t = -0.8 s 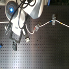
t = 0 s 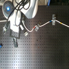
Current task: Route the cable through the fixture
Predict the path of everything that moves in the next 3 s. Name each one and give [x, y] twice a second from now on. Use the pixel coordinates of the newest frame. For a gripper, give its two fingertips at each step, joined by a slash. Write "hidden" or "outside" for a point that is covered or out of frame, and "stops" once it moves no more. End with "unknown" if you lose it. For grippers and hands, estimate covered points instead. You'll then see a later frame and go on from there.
robot's right gripper: [21, 20]/[21, 20] [22, 19]/[22, 19] [25, 17]/[25, 16] [25, 18]/[25, 17] [24, 20]/[24, 19] [22, 20]/[22, 19] [22, 20]/[22, 19]

